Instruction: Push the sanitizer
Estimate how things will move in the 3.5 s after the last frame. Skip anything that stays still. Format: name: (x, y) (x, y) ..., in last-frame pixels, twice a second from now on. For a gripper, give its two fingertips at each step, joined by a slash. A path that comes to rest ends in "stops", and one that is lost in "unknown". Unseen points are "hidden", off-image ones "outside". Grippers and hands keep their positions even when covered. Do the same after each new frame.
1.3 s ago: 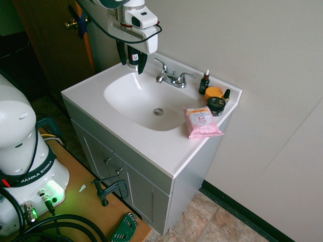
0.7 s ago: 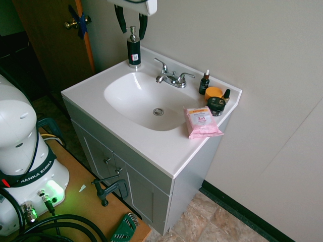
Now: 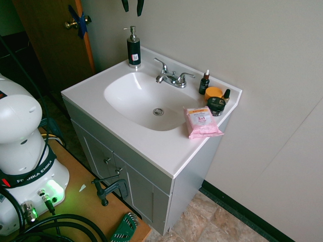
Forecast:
gripper: (141, 14)/(128, 9) (137, 16)/(129, 12) (134, 21)/(132, 20) (135, 23)/(135, 23) (135, 25)/(135, 25) (133, 27)/(133, 27) (138, 17)/(137, 17) (156, 23)/(156, 23)

